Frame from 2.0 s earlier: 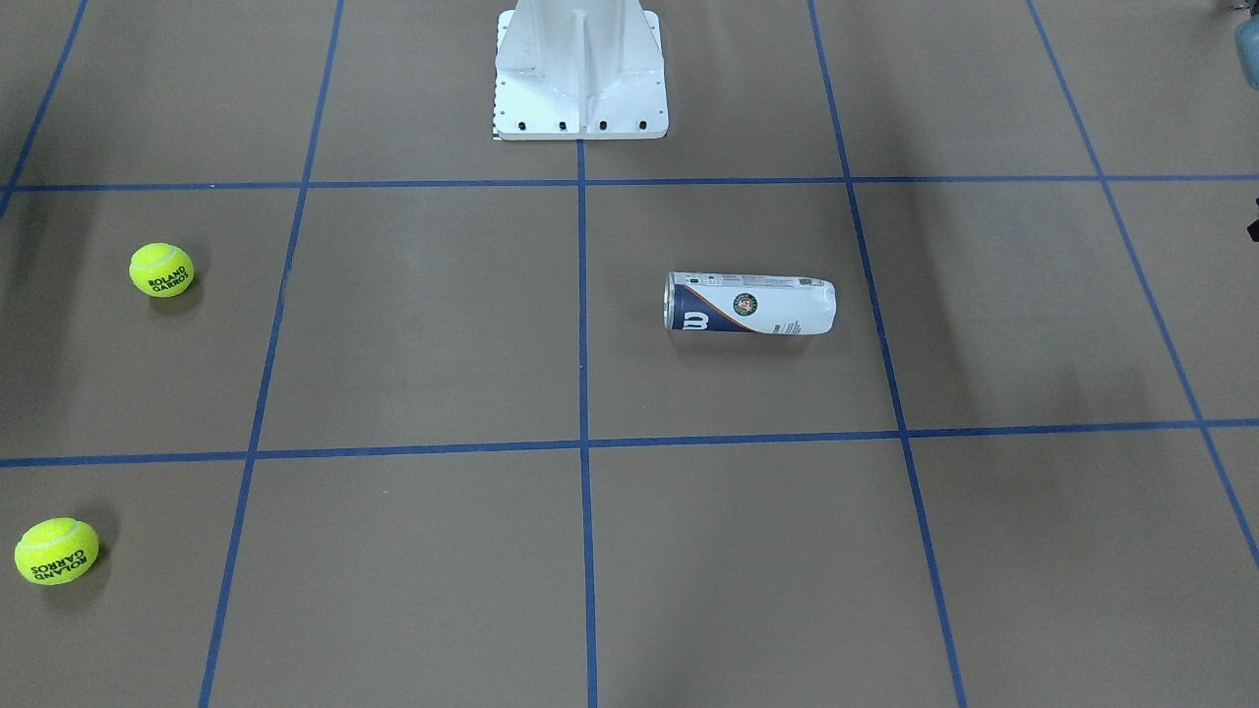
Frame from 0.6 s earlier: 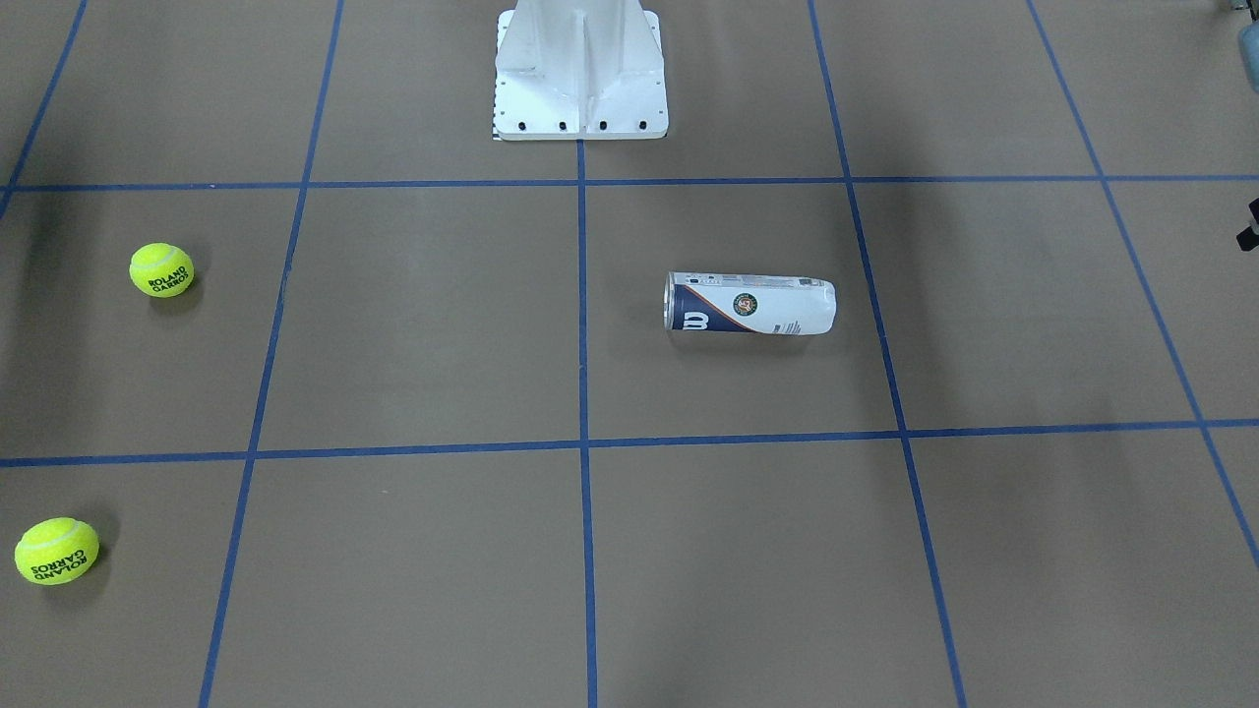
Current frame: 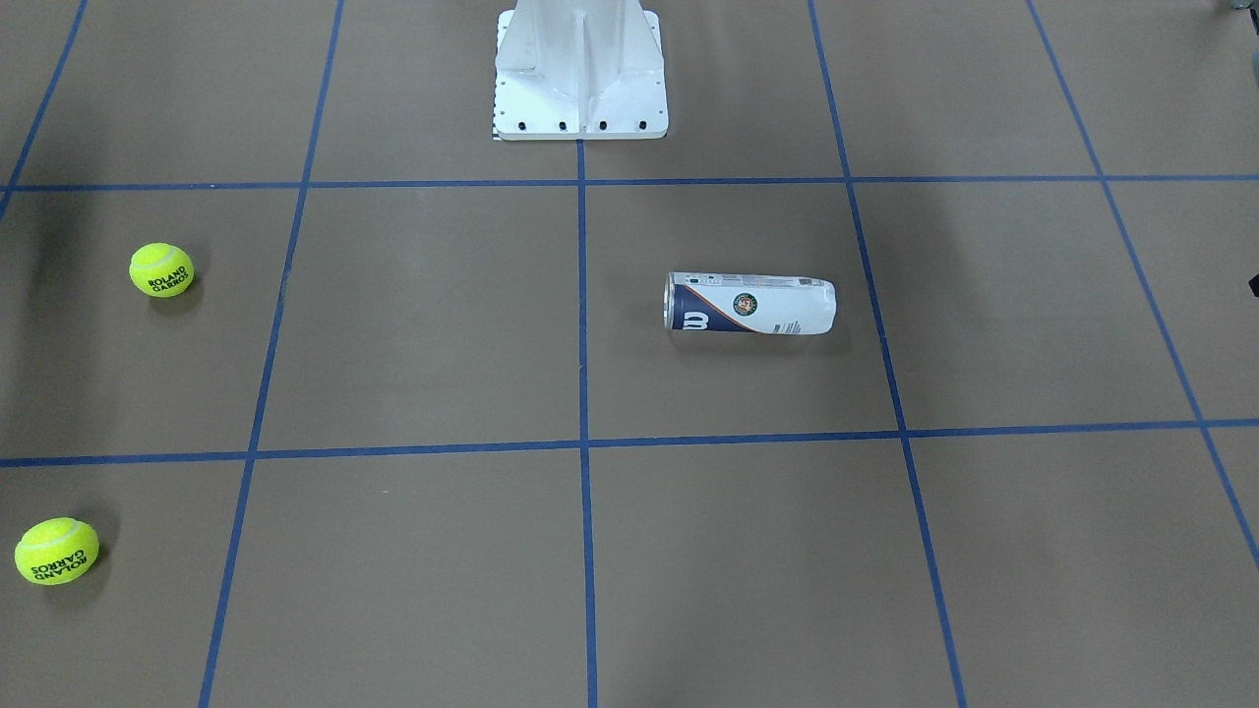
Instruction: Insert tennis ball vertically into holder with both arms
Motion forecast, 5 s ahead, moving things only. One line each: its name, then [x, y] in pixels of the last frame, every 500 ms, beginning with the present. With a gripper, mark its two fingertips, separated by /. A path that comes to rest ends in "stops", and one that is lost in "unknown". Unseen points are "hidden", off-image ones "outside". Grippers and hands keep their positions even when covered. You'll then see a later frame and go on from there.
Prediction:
robot's left gripper: outside/[1256, 292] outside/[1245, 315] [1106, 383]/[1027, 317] [877, 354]/[828, 279] [755, 318]/[730, 243] [737, 337]/[719, 271] [697, 309]/[686, 251] [683, 304]/[675, 249] [680, 315]/[674, 262] [676, 332]/[671, 280] [673, 332]/[668, 286]

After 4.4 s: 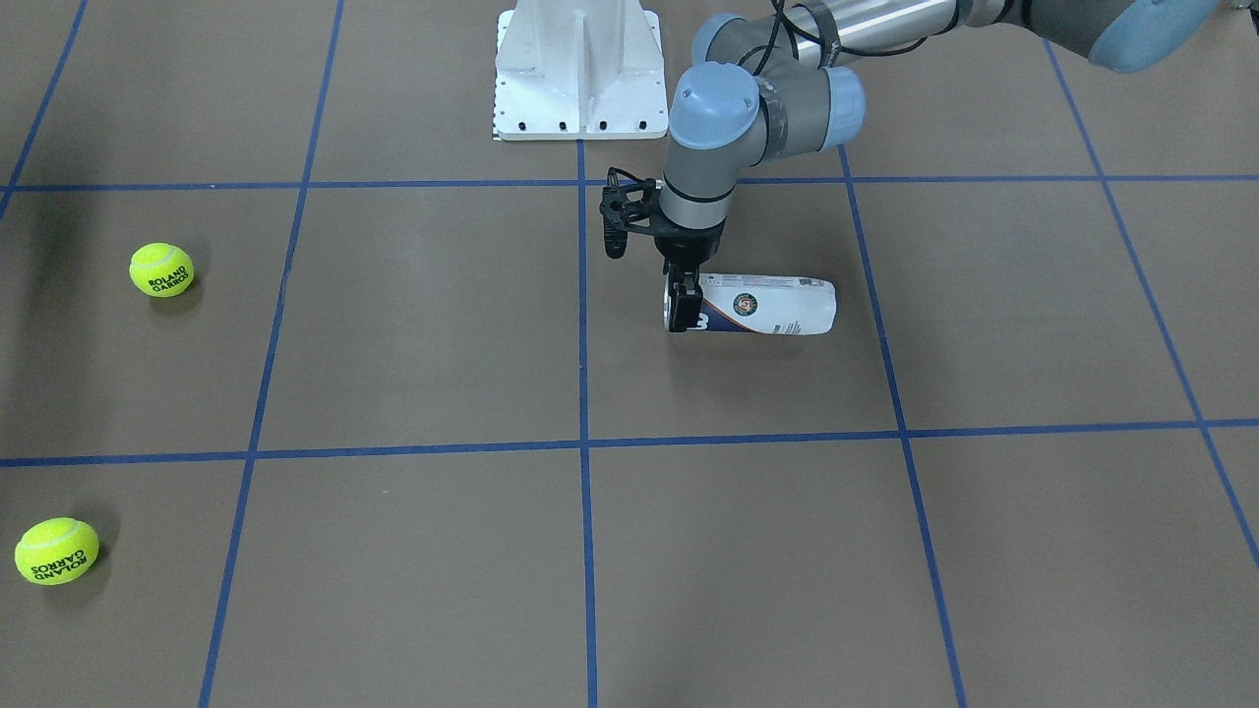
tennis ball can: [749, 303] [737, 293] [724, 283] [682, 274] [601, 266] [532, 265] [551, 305] [570, 334] [580, 343] [571, 341] [562, 338]
robot's left gripper: [677, 331]/[671, 279] [673, 332]/[668, 285] [662, 320]/[659, 275] [603, 274]/[599, 230] [531, 237]/[515, 188] [514, 256]/[482, 195] [543, 299]/[504, 235] [583, 338]/[547, 277] [585, 343]/[551, 284] [569, 341]/[534, 278] [568, 341]/[533, 277]

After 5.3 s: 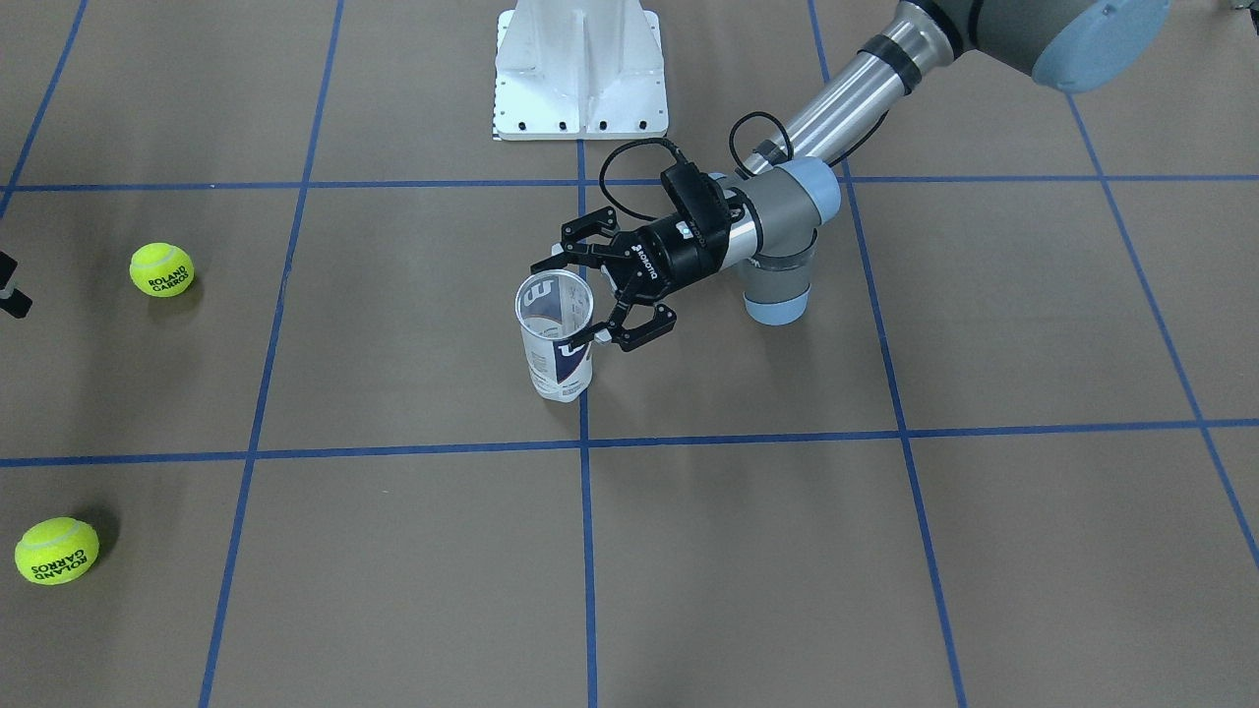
yellow tennis ball: [161, 269] [161, 269] [161, 269] [161, 269] [159, 269] [158, 269] [176, 263] [234, 255] [348, 248] [458, 243] [531, 254]
robot's right gripper: [13, 321]/outside [125, 308]/[47, 312] [168, 275]/[93, 277] [194, 271]/[122, 271] [192, 275]/[120, 277] [189, 284]/[121, 288] [193, 282]/[144, 286] [230, 290]/[179, 295] [344, 271]/[282, 270] [490, 261]/[423, 251] [567, 271]/[502, 258]

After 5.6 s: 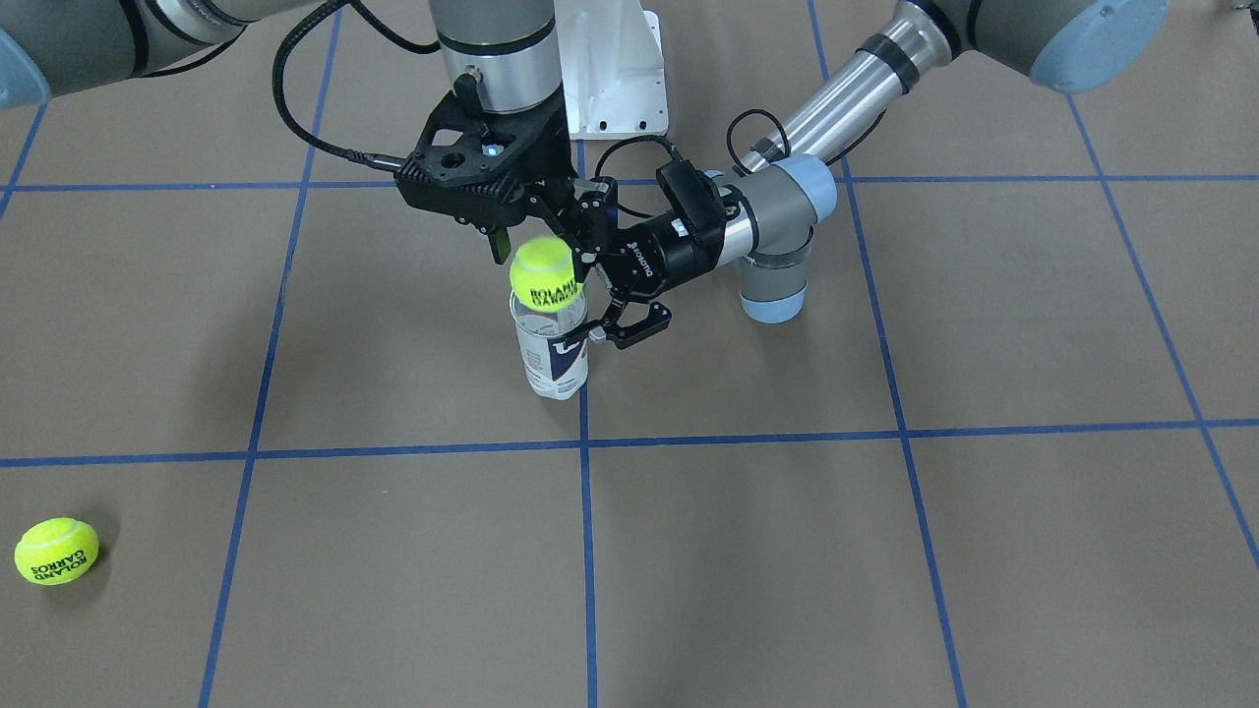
yellow tennis ball: [547, 273] [551, 335] [553, 362] stops
robot's right gripper: [577, 277]/[510, 263] [589, 272]/[499, 255] [574, 266]/[479, 251] [506, 282]/[406, 268] [437, 293]/[335, 280] [377, 311]/[273, 300] [306, 334]/[199, 324] [222, 365]/[112, 361] [115, 439]/[8, 447] [58, 531]/outside [41, 561]/outside

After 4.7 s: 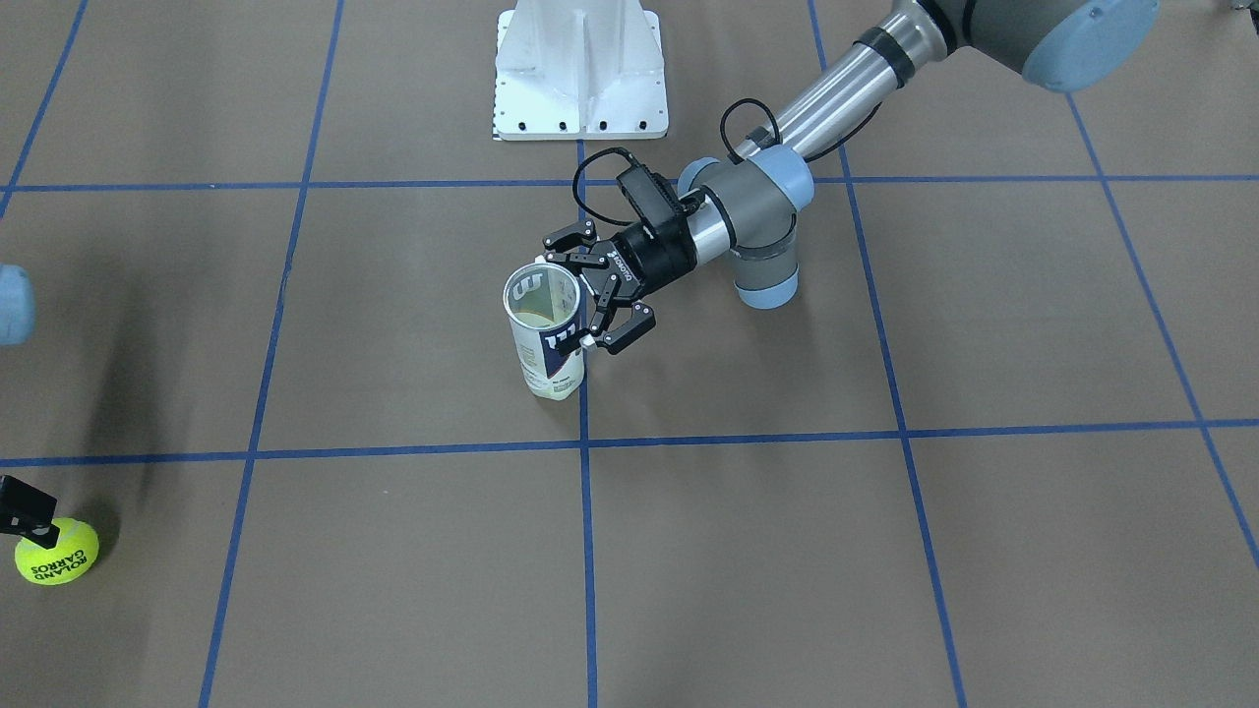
yellow tennis ball: [57, 551] [57, 551] [57, 551] [68, 548] [84, 545] [191, 467] [383, 330] [472, 278] [538, 251] [541, 285] [545, 319]
robot's right gripper: [47, 550]/outside [45, 563]/outside [77, 564]/outside [89, 561]/[16, 573] [111, 559]/[50, 568] [210, 487]/[149, 490] [406, 347]/[346, 343] [548, 268]/[487, 260] [571, 256]/[511, 249] [579, 254]/[493, 244] [575, 251]/[489, 242]

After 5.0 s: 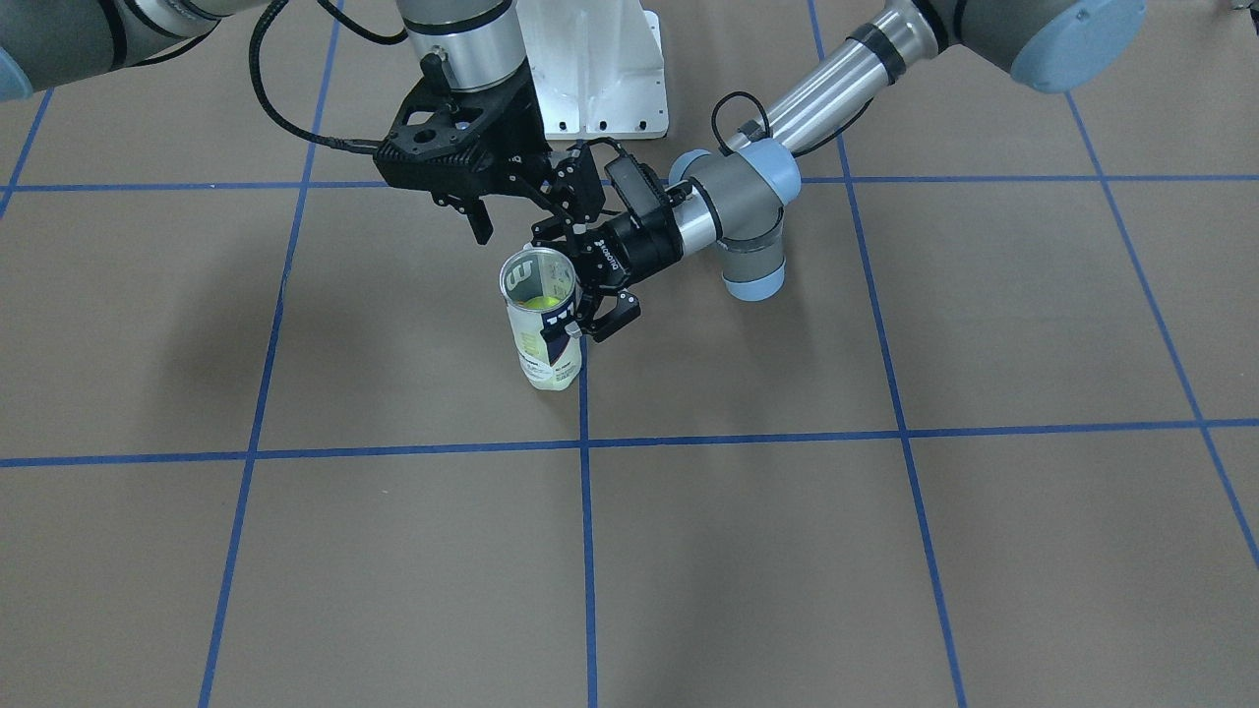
robot's left gripper: [540, 337]/[507, 276] [541, 335]/[508, 274] [536, 323]/[502, 261] [523, 300]/[489, 235] [543, 316]/[505, 250] [651, 384]/[600, 320] [841, 457]/[770, 399] [1051, 488]/[965, 440] [1235, 501]/[1135, 464] outside outside
robot's right gripper: [575, 251]/[489, 242] [523, 252]/[430, 247] [317, 311]/[211, 315] [179, 371]/[63, 376] outside outside outside outside stops

